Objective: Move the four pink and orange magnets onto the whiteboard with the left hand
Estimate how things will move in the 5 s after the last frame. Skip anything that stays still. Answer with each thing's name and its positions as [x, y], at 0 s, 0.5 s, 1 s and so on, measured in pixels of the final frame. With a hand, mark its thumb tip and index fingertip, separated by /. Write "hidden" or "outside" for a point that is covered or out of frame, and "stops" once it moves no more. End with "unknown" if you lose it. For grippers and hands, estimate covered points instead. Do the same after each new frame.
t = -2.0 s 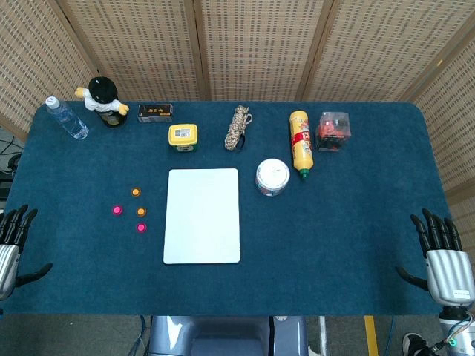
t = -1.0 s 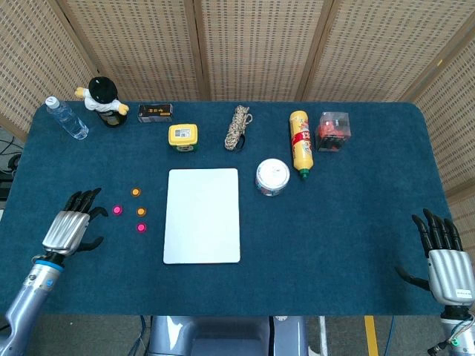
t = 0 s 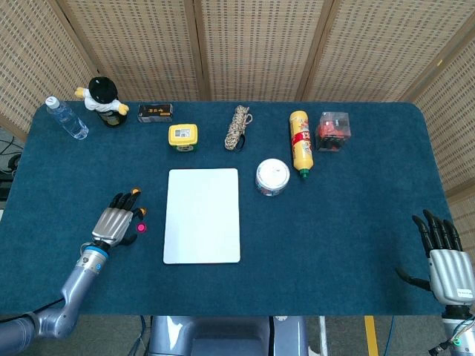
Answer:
pink round magnet: [141, 228] [141, 228] [142, 228] [177, 240] [178, 248] [178, 248] [178, 248] [178, 248] [178, 248] hidden [178, 248]
orange round magnet: [141, 211] [141, 211] [141, 211] [141, 211] hidden [141, 211] [141, 211] [142, 213] [170, 228] [199, 246] [202, 248]
left robot hand: [137, 235]/[142, 219] [140, 234]/[145, 222] [142, 234]/[145, 222] [176, 246]/[182, 234] [163, 237]/[175, 203] [145, 222]/[151, 202] [139, 217]/[142, 205] [141, 219]/[143, 208] [168, 234]/[172, 222] [194, 253]/[206, 230] [155, 228]/[162, 207]

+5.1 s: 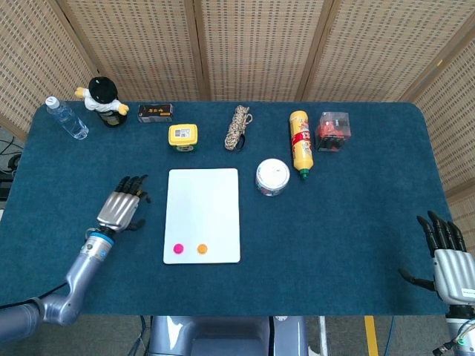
pink round magnet: hidden [117, 210] [117, 210] [118, 210] [128, 214] [163, 225] [177, 229] stops
left robot hand: [144, 221]/[149, 202] [111, 215]/[114, 199] [112, 216]/[115, 202] [116, 216]/[117, 205] [126, 220]/[128, 208] [159, 231]/[164, 217] [169, 231]/[179, 210] [140, 212]/[148, 187] [122, 198]/[127, 176] [131, 199]/[135, 182] [136, 199]/[138, 187]

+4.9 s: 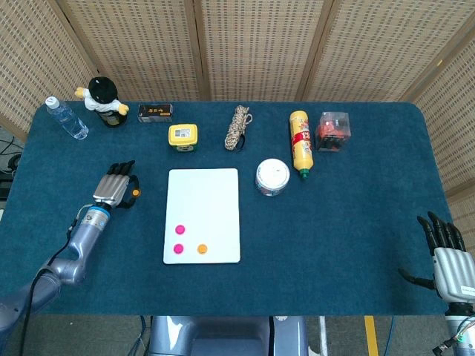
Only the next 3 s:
orange round magnet: [136, 193] [145, 195] [186, 217] [199, 228] stops
left robot hand: [134, 199]/[137, 187] [143, 201]/[145, 190] [184, 223]/[189, 211] [198, 234]/[202, 222] [198, 234]/[202, 223] [197, 235]/[205, 219] [190, 230]/[201, 196]

